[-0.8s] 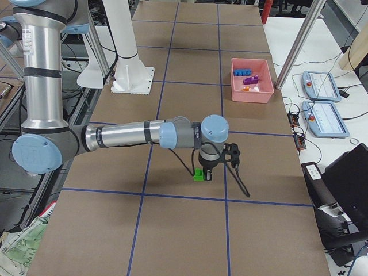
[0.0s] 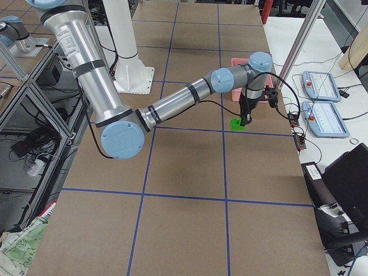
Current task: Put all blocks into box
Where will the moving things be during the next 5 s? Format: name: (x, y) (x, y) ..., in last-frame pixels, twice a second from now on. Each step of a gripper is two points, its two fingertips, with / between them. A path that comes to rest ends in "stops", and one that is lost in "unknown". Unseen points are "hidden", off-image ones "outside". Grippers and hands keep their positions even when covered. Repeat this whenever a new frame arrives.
green toy block: (237, 124) (250, 96) (251, 83) (248, 78) (243, 79) (239, 79) stops
robot's right gripper: (241, 120)/(242, 126) (255, 92)/(255, 97) (254, 76)/(253, 80) (251, 74)/(250, 77) (244, 68)/(243, 72) (243, 63)/(241, 71) (248, 64)/(246, 74) (250, 84)/(250, 94) (246, 116)/(250, 129) (229, 145)/(234, 162) (216, 152)/(221, 169)

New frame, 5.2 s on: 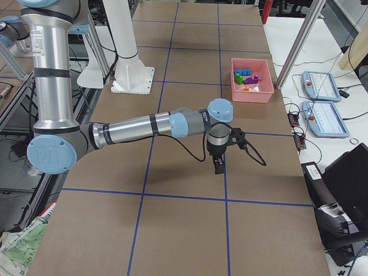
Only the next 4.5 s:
robot's right gripper: (212, 156)/(217, 173) (192, 168)/(195, 186) (191, 166)/(194, 185) (192, 164)/(195, 183) (192, 162)/(195, 181) (192, 160)/(196, 179) (192, 156)/(196, 175) stops

